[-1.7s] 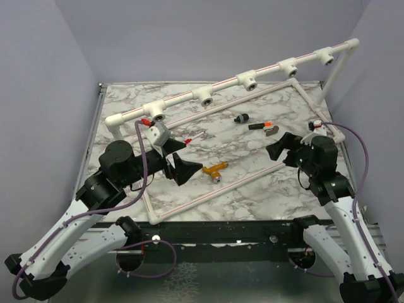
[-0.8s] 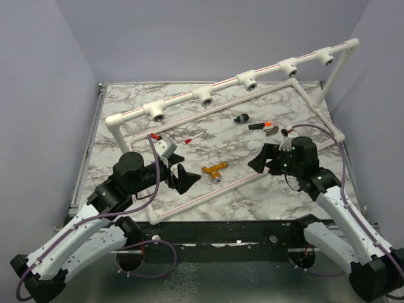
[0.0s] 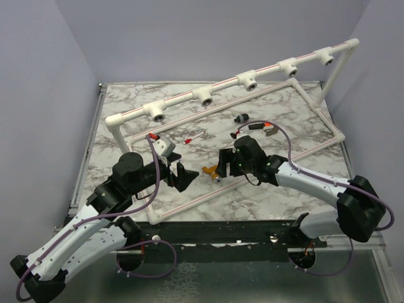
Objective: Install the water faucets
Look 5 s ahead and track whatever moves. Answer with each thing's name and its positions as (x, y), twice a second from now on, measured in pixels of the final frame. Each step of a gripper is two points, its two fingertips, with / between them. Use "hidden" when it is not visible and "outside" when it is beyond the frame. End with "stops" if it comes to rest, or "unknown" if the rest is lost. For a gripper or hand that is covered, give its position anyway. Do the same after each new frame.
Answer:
orange faucet with chrome knob: (215, 171) (215, 171) (215, 171) (215, 168) (214, 168) (209, 181) (203, 199) (200, 206) (199, 209) (198, 212) (198, 213)
robot's left gripper: (182, 155)/(199, 172) (179, 154)/(197, 170) (179, 153)/(196, 170) (179, 153)/(196, 170) (171, 147)/(192, 160) (170, 159)/(190, 170) (179, 177)/(195, 189) (184, 194)/(195, 204) (188, 202)/(194, 208) (191, 205)/(193, 207) (191, 206)/(194, 209)
robot's right gripper: (217, 171)/(232, 168) (208, 174)/(221, 170) (209, 178)/(220, 174) (212, 178)/(219, 175) (213, 174)/(220, 169) (212, 191)/(213, 182) (209, 208)/(204, 198) (208, 209)/(202, 200) (205, 210)/(198, 202) stops

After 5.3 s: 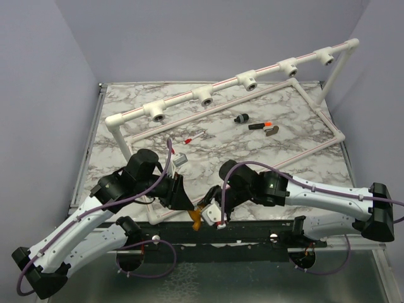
orange faucet with chrome knob: (198, 213) (197, 212) (199, 211) (199, 207) (197, 191) (195, 174) (189, 167) (188, 167) (186, 170) stops
robot's left gripper: (192, 205)/(194, 208) (193, 204)/(195, 206) (192, 205)/(195, 208) (191, 204)/(194, 206) (188, 187)/(192, 190) (185, 172)/(189, 175) (179, 167)/(181, 170) (177, 168)/(179, 171) (176, 170)/(176, 175) stops
robot's right gripper: (205, 213)/(199, 204) (206, 213)/(200, 203) (208, 212)/(199, 191) (210, 203)/(205, 175) (216, 190)/(229, 167) (210, 194)/(226, 180) (197, 186)/(206, 173) (192, 186)/(193, 176) (190, 183)/(190, 176) stops

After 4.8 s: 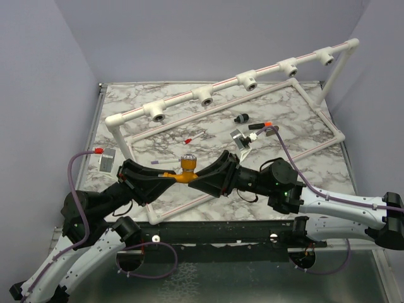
orange faucet with chrome knob: (185, 172) (185, 172) (185, 172) (206, 153) (233, 132) (244, 123) (251, 117) (256, 111) (262, 105) (264, 102) (264, 99)
robot's left gripper: (175, 172)/(175, 177) (175, 173)/(175, 177) (175, 172)/(175, 177) (172, 152)/(182, 171) (174, 107)/(197, 124) (169, 86)/(197, 98) (160, 73)/(190, 80) (153, 72)/(181, 75) stops
robot's right gripper: (189, 182)/(189, 177) (189, 182)/(189, 177) (189, 180)/(189, 178) (206, 164)/(207, 162) (238, 139)/(241, 137) (245, 127)/(248, 125) (252, 125)/(255, 123) (258, 121)/(261, 120) (264, 112)/(268, 110) (263, 109)/(267, 107) (264, 106)/(268, 103)

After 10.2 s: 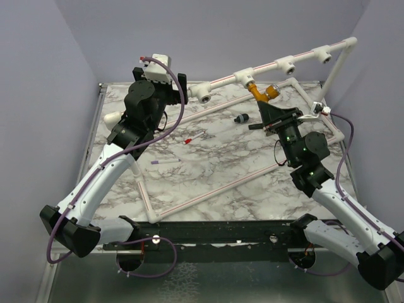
robot's right gripper: (261, 101)/(262, 102) (261, 100)/(262, 102) (262, 100)/(261, 103) (262, 100)/(261, 103) (265, 97)/(262, 106) (271, 97)/(269, 110) (277, 108)/(289, 112) (273, 117)/(295, 106) (266, 116)/(279, 98) (260, 107)/(268, 93) (258, 100)/(260, 96)

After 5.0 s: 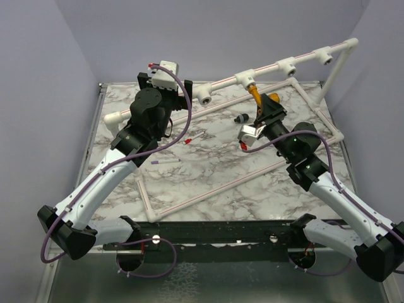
robot's right gripper: (258, 100)/(261, 95) (256, 101)/(260, 96) (254, 101)/(260, 97) (255, 98)/(260, 99) (257, 97)/(257, 100) (257, 96)/(256, 100) (262, 93)/(257, 107) (274, 96)/(277, 109) (274, 106)/(298, 102) (264, 118)/(283, 98) (258, 107)/(269, 89)

